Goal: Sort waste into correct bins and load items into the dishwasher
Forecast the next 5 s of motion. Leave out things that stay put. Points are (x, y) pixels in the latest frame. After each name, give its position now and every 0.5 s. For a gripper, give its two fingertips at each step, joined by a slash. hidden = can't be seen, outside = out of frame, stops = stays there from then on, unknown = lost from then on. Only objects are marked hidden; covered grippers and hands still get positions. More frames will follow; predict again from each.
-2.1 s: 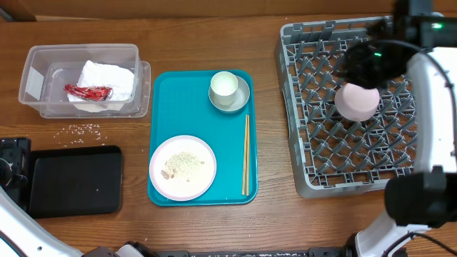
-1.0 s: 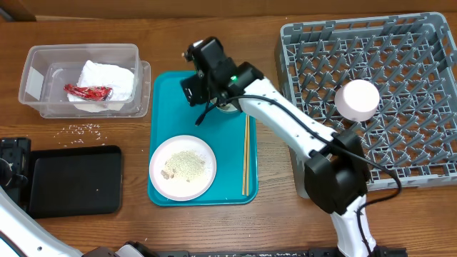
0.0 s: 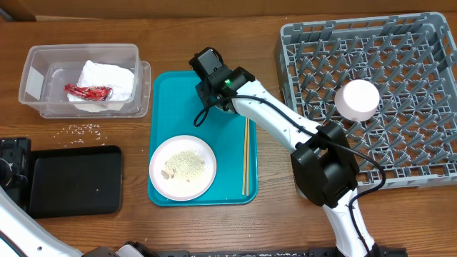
white cup: hidden hidden hidden (350, 31) (345, 25) (336, 25) (328, 43) (330, 46) (337, 57) stops
robot's right gripper: (210, 91)/(218, 87) (215, 90)/(215, 90) (217, 57)/(217, 57) (345, 18)/(345, 19) (353, 18)/(353, 18) (347, 20)/(347, 20) (340, 34)/(340, 34) (345, 41)/(345, 42) (373, 37)/(373, 42) (340, 26)/(342, 28) (335, 53)/(336, 53)

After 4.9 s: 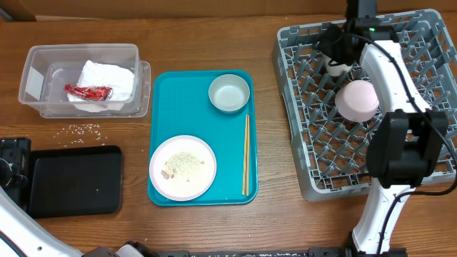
grey bowl: (229, 94) (229, 94) (229, 94) (229, 94) (229, 94) hidden hidden (241, 82) (330, 53) (357, 108) (358, 128)
robot's right gripper: (326, 48)/(328, 50) (352, 40)/(354, 41) (272, 36)/(294, 43) (205, 92)/(235, 85) (209, 93)/(232, 88) (211, 107)/(227, 102) (221, 112)/(224, 111) (223, 82)/(223, 82) (307, 42)/(307, 42) (348, 106)/(348, 106) (358, 117)/(358, 117)

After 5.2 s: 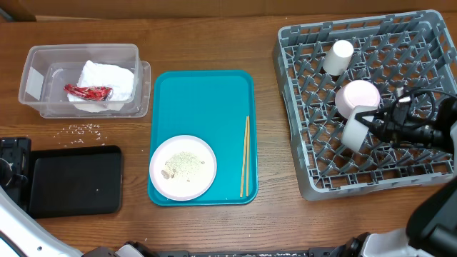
grey bowl: (358, 128) (358, 128) (369, 135) (381, 147) (379, 150) (373, 155) stops
robot's right gripper: (356, 118)/(356, 118) (356, 120)/(356, 123) (385, 122)/(389, 129) (403, 128)/(412, 137) (391, 129)/(391, 129) (384, 158)/(384, 158) (355, 116)/(367, 124) (262, 146)/(280, 148) (240, 161)/(252, 160) (234, 158)/(243, 158) (236, 157)/(245, 156)

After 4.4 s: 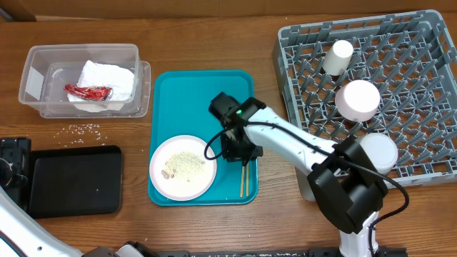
wooden chopstick: (244, 156) (244, 156) (245, 153) (247, 136) (250, 120) (290, 90) (313, 73) hidden hidden hidden hidden
wooden chopstick: (248, 155) (248, 156) (248, 156) (248, 156) (248, 155) (248, 155) (248, 155) (248, 155) (248, 155) (254, 154) (265, 148)
robot's right gripper: (234, 159)/(243, 158) (236, 157)/(245, 157) (237, 154)/(248, 154) (243, 155)/(243, 155) (249, 118)/(249, 118) (314, 68)/(314, 68) (304, 80)/(309, 79) (267, 101)/(279, 99) (242, 149)/(254, 148) (252, 163)/(258, 162) (252, 138)/(255, 138)

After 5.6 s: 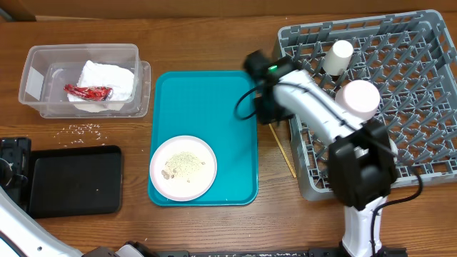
wooden chopstick: (278, 141) (278, 141) (278, 141) (278, 141) (278, 141) (278, 141) (275, 136) (301, 85) (312, 85) hidden hidden
robot's right gripper: (270, 120)/(281, 117) (276, 118)/(285, 116) (273, 127)/(282, 124) (261, 142)/(271, 136) (271, 131)/(281, 126) (267, 133)/(276, 129) (272, 132)/(272, 132) (291, 60)/(291, 60) (314, 72)/(314, 72) (292, 82)/(310, 79) (277, 86)/(298, 81)

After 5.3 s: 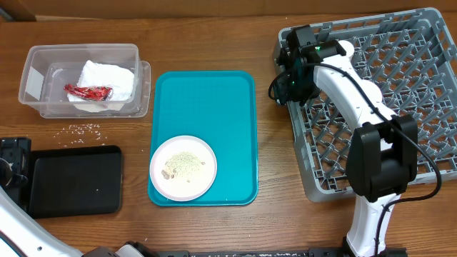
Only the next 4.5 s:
robot's left gripper: (23, 203)/(27, 157) (23, 203)/(27, 157) (23, 203)/(27, 157) (23, 203)/(27, 157) (23, 203)/(27, 157) (23, 203)/(27, 157) (58, 183)/(63, 140) (156, 144)/(192, 131) (211, 146)/(229, 147) (213, 163)/(223, 163)
robot's right gripper: (277, 101)/(296, 96) (282, 106)/(294, 104) (284, 93)/(290, 94) (279, 98)/(292, 99) (281, 53)/(318, 60) (380, 29)/(418, 51) (399, 30)/(436, 55) stops

